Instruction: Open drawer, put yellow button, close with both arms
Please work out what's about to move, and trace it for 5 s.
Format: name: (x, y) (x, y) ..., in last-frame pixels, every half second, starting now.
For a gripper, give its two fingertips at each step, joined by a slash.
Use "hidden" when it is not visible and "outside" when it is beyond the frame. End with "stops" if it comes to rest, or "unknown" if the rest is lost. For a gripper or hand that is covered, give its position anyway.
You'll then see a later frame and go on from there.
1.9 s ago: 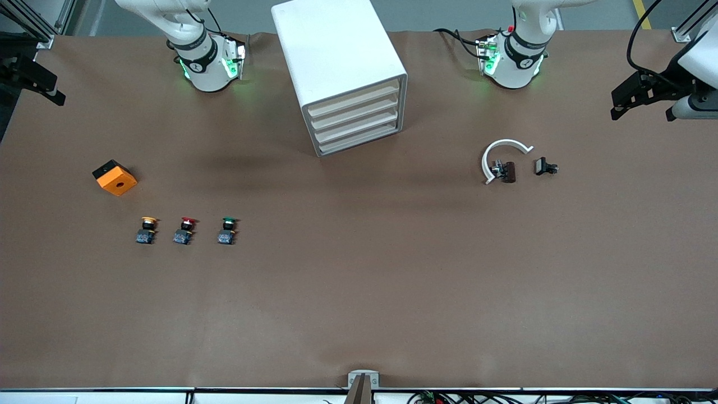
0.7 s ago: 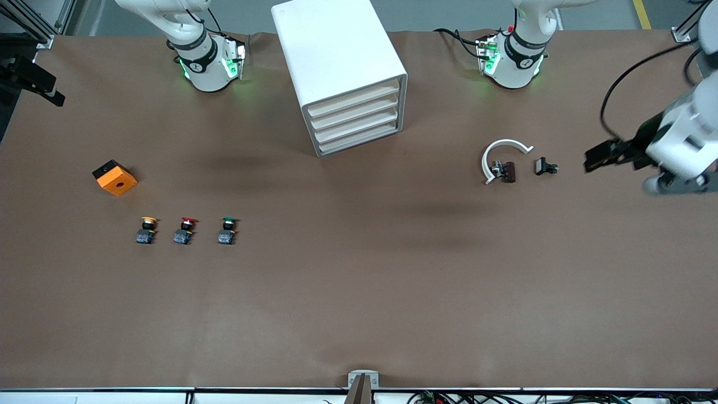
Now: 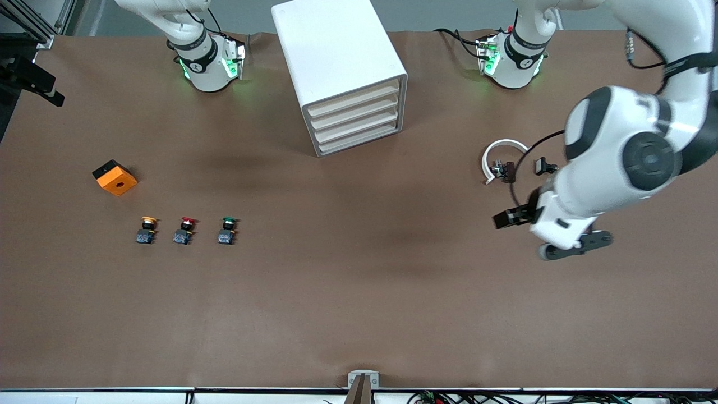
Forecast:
robot's left gripper: (497, 224)/(534, 214) (442, 224)/(472, 207) (401, 211)/(417, 182) (391, 191)/(392, 159) (385, 168)/(385, 138) (377, 147)/(380, 120) (372, 137)/(376, 115) (368, 124)/(371, 103) (363, 110)/(364, 94) (359, 102)/(359, 92) (358, 98)/(358, 94)
robot's right gripper: (14, 101)/(61, 103) (17, 102)/(64, 103) (53, 143)/(95, 144) (63, 167)/(102, 170) (77, 204)/(111, 209) (107, 222)/(138, 226) (119, 221)/(147, 226) (123, 227)/(150, 232) (126, 233)/(153, 238) (136, 233)/(155, 236) (140, 235)/(152, 237)

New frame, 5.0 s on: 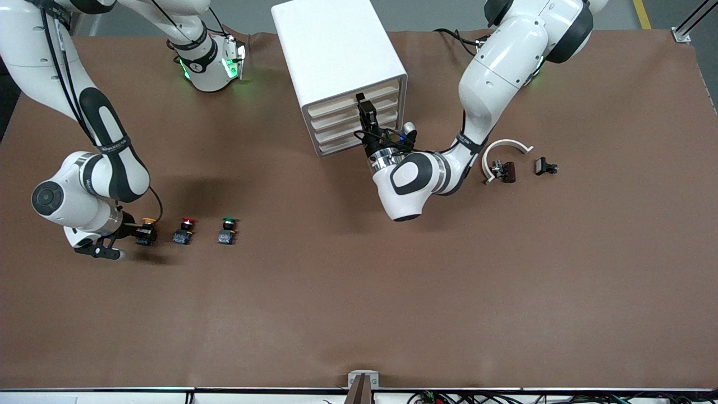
yellow push button: (147, 230) (136, 225) (148, 207) (177, 180) (223, 154) (283, 129) (339, 114) (372, 118) (389, 132) (397, 139) (398, 140)
white drawer: (340, 59) (346, 74) (354, 94) (364, 116) (368, 127) stops
robot's left gripper: (358, 98)/(358, 94) (363, 106)/(363, 103) (373, 129)/(373, 126) (383, 152)/(383, 149) (386, 168)/(386, 163) (390, 184)/(390, 163) (410, 206)/(413, 177) (454, 225)/(460, 192) (515, 230)/(526, 194) (547, 233)/(564, 198) (525, 222)/(550, 192)
robot's right gripper: (140, 235)/(152, 237) (128, 230)/(140, 232) (131, 214)/(143, 218) (157, 184)/(169, 192) (223, 153)/(232, 166) (275, 128)/(282, 142) (332, 108)/(337, 123) (367, 117)/(371, 131) (384, 131)/(388, 144) (393, 136)/(397, 148) (393, 135)/(397, 150)

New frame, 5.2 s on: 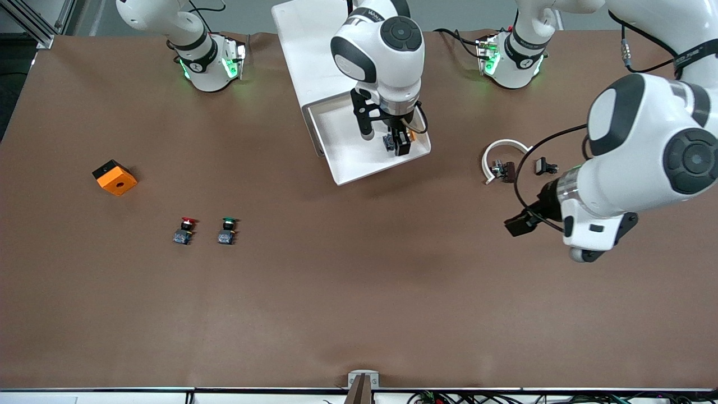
yellow push button: (398, 140) (398, 140) (398, 140) (398, 140) (397, 138) (390, 120) hidden hidden hidden hidden hidden
white drawer: (368, 128) (368, 128) (368, 128) (368, 128) (367, 126) (359, 105) (349, 84) (344, 70) (342, 64) stops
robot's left gripper: (509, 224)/(539, 200) (448, 221)/(478, 205) (416, 197)/(446, 186) (392, 185)/(423, 177) (381, 173)/(411, 166) (374, 152)/(405, 146) (359, 133)/(391, 130) (350, 120)/(381, 119) (350, 119)/(381, 119) (347, 119)/(378, 117) (344, 116)/(374, 112)
robot's right gripper: (392, 131)/(399, 153) (382, 126)/(396, 155) (341, 133)/(369, 157) (265, 170)/(301, 186) (168, 190)/(209, 196) (71, 188)/(115, 187) (57, 174)/(99, 174) (46, 157)/(88, 159) (40, 154)/(82, 156) (33, 148)/(78, 148) (29, 146)/(75, 147)

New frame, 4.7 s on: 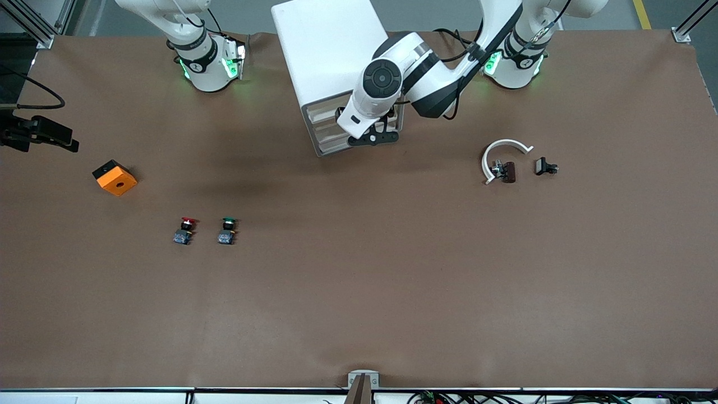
robot's left gripper: (346, 120)/(376, 116) (343, 114)/(373, 110) (343, 116)/(373, 111) (350, 145)/(380, 134) (398, 195)/(425, 177) (475, 224)/(504, 203) (537, 224)/(571, 204) (590, 206)/(633, 194) (638, 168)/(687, 156) (637, 124)/(682, 116) (610, 112)/(656, 106)
robot's right gripper: (30, 147)/(76, 147) (26, 141)/(72, 141) (31, 128)/(77, 127) (30, 116)/(77, 115) (27, 117)/(74, 116) (25, 117)/(71, 117) (27, 117)/(73, 116) (21, 116)/(69, 114) (19, 115)/(67, 114) (14, 111)/(61, 110) (20, 114)/(65, 115)

